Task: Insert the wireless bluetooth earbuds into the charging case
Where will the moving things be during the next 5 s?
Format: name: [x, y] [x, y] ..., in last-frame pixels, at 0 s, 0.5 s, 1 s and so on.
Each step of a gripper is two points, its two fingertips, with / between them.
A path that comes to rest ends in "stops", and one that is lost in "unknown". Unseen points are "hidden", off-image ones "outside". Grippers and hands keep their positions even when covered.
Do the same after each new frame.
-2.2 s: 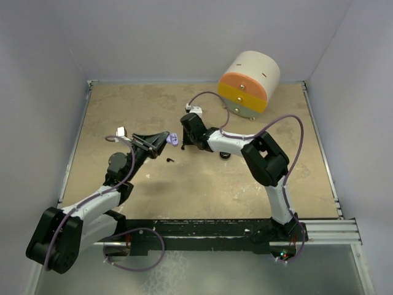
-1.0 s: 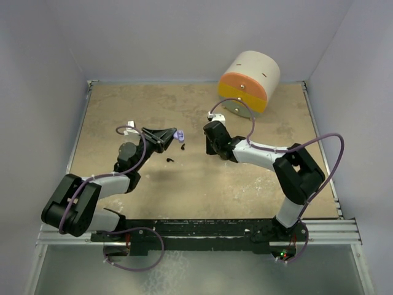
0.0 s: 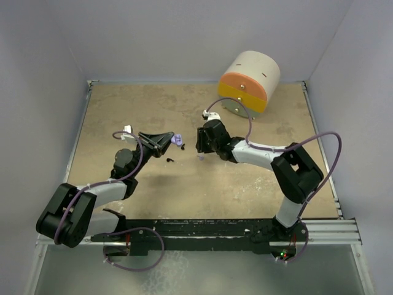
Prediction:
robot's right gripper: [197, 146]/[204, 145] [202, 155]/[209, 154] [200, 157]/[207, 155] [198, 158]/[204, 157] [197, 158]/[202, 157] [198, 157]/[201, 156] [203, 143]/[206, 143] [209, 133]/[212, 132] [210, 137]/[212, 136] [197, 153]/[199, 151] [193, 158]/[195, 157]

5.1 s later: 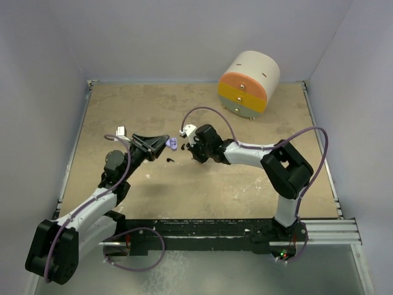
purple earbud: [193, 159] [205, 155] hidden hidden [208, 154] hidden hidden hidden hidden hidden hidden
robot's right gripper: [195, 156]/[196, 155] [197, 151]/[203, 144] [200, 139]/[209, 135] [197, 151]/[207, 147] [197, 151]/[207, 147] [198, 154]/[207, 151] [200, 157]/[210, 153] [205, 155]/[212, 152] [208, 154]/[211, 153] stops

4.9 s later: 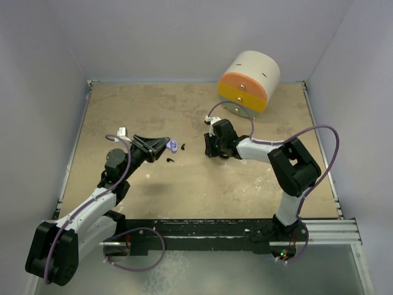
purple charging case: [172, 146] [172, 146] [172, 146] [172, 146] [173, 145] [176, 142] [183, 138] [191, 130] [192, 129] stops
robot's left gripper: [168, 140]/[168, 138] [168, 140]/[168, 138] [168, 140]/[168, 138] [168, 140]/[168, 138] [168, 141]/[168, 139] [169, 141]/[169, 139] [180, 134]/[180, 131] [188, 126]/[187, 123] [190, 122]/[189, 119] stops
robot's right gripper: [206, 152]/[210, 151] [206, 153]/[211, 152] [205, 154]/[210, 152] [205, 152]/[210, 151] [207, 152]/[209, 152] [201, 137]/[202, 136] [197, 114]/[198, 114] [195, 116]/[195, 116] [193, 117]/[193, 117] stops

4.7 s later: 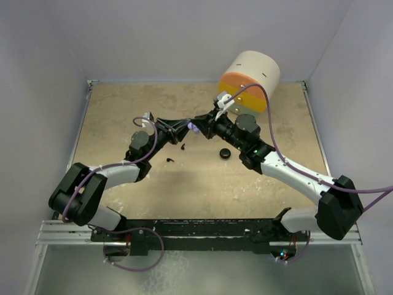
purple charging case: [193, 127] [193, 127] [193, 126] [194, 125] [194, 125] [192, 127] [192, 122] [192, 118] [190, 124] [183, 124] [177, 126]
purple earbud: hidden hidden hidden hidden hidden [192, 127] [193, 121] [193, 117] [191, 123] hidden hidden
robot's left gripper: [192, 122]/[191, 119] [192, 121]/[191, 119] [191, 121]/[190, 118] [192, 121]/[191, 118] [192, 121]/[191, 118] [192, 123]/[191, 120] [188, 114]/[187, 111] [190, 117]/[189, 114] [187, 122]/[186, 119] [184, 126]/[183, 123] [169, 121]/[169, 118]
robot's right gripper: [193, 118]/[193, 118] [193, 119]/[193, 118] [193, 119]/[194, 119] [193, 122]/[194, 121] [194, 122]/[197, 119] [199, 119]/[207, 114] [199, 135]/[217, 127] [192, 137]/[209, 129] [190, 132]/[208, 126] [193, 128]/[212, 123] [196, 138]/[216, 134]

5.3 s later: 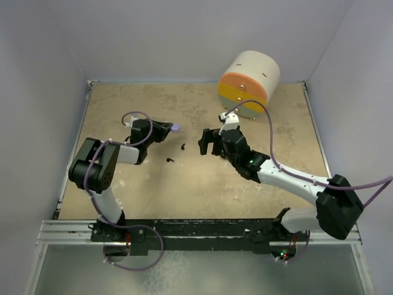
purple charging case: [175, 128] [173, 134] [170, 134] stops
black charging case: [225, 154] hidden [225, 154] [225, 154] [223, 154] hidden hidden hidden [214, 151] stops
robot's left gripper: [170, 127]/[171, 124] [167, 131]/[169, 127] [153, 134]/[159, 123] [146, 131]/[153, 121] [146, 141]/[153, 131] [145, 144]/[152, 134] [145, 146]/[152, 136] [146, 146]/[153, 136] [149, 146]/[156, 136] [151, 147]/[158, 138] [152, 148]/[160, 138]
robot's right gripper: [199, 141]/[219, 138] [203, 150]/[223, 149] [211, 150]/[231, 152] [215, 149]/[234, 151] [211, 149]/[230, 151] [203, 153]/[222, 154] [192, 158]/[211, 157] [199, 158]/[218, 156] [208, 152]/[227, 148] [207, 152]/[222, 148] [209, 153]/[220, 149]

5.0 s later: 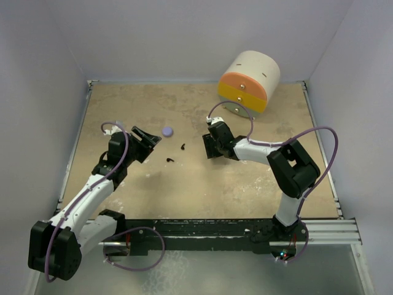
black charging case: [214, 151] [213, 150] [213, 150] hidden hidden [181, 142] [181, 141] [180, 141] [179, 141] [180, 140] [182, 139]
robot's left gripper: [152, 148]/[160, 138] [153, 148]/[160, 138] [153, 148]/[160, 139] [166, 142]/[172, 134] [173, 139]/[177, 132] [179, 142]/[182, 136] [181, 142]/[183, 138] [181, 141]/[182, 139] stops
robot's right gripper: [209, 153]/[221, 149] [208, 152]/[220, 148] [208, 151]/[218, 148] [199, 153]/[208, 147] [185, 148]/[192, 140] [180, 147]/[187, 138] [179, 145]/[185, 137] [178, 145]/[184, 136] [175, 146]/[184, 135] [181, 130]/[196, 118] [187, 138]/[204, 130]

